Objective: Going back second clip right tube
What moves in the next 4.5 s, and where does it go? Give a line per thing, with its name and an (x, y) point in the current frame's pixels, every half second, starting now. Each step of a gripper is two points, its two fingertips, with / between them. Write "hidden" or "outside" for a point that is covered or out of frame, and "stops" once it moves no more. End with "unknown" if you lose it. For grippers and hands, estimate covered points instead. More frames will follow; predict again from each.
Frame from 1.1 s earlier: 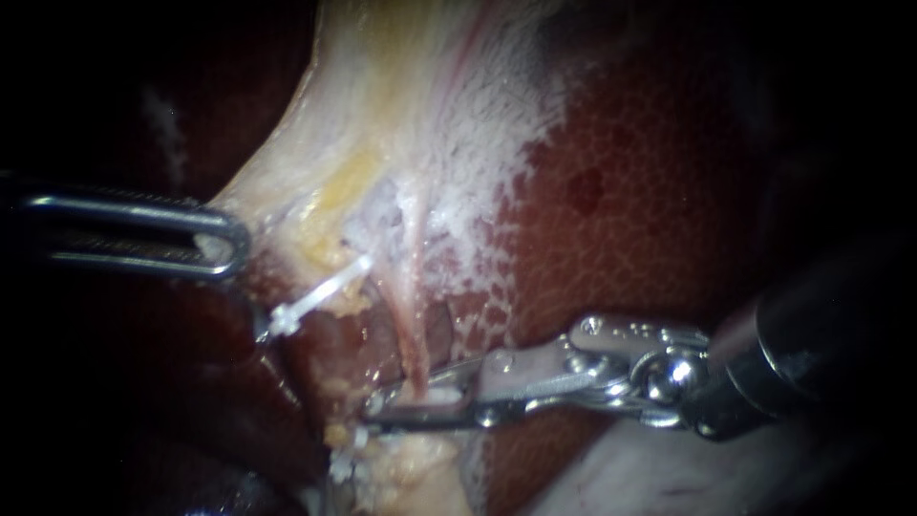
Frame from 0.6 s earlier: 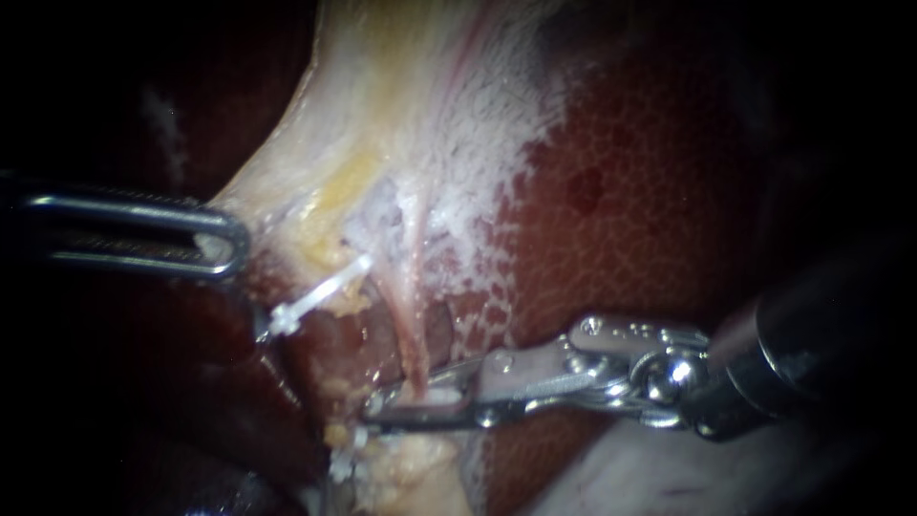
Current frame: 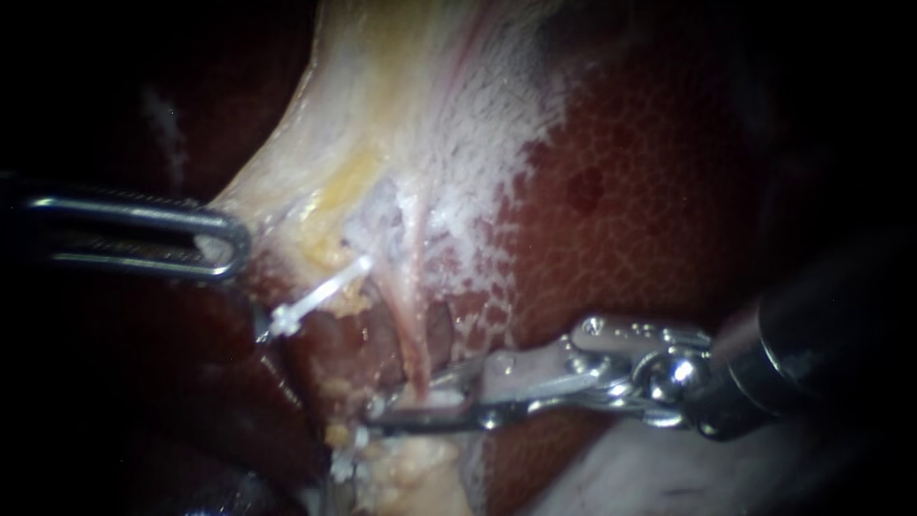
white surgical clip: (415, 404) (422, 401) (420, 392) (420, 396) (420, 396) (420, 395) (425, 391) (435, 383) (444, 384) (446, 384)
pale yellow gallbladder: (375, 151) (375, 151) (375, 151) (375, 151) (375, 151) (376, 150) (380, 148) (392, 145) (412, 145) (415, 145)
white surgical clip: (318, 297) (318, 297) (318, 297) (318, 297) (318, 297) (319, 296) (325, 293) (348, 287) (404, 299) (418, 301)
left gripper: (245, 238)/(242, 257) (245, 239)/(242, 258) (245, 240)/(242, 258) (245, 241)/(242, 258) (245, 241)/(243, 258) (248, 241)/(245, 258) (255, 238)/(252, 255) (280, 238)/(276, 255) (340, 267)/(336, 284) (356, 274)/(352, 291)
right gripper: (375, 401)/(361, 427) (397, 382)/(387, 466) (424, 354)/(413, 446) (467, 322)/(463, 417) (505, 284)/(507, 393) (523, 269)/(527, 382) (545, 261)/(551, 375) (547, 265)/(554, 380) stops

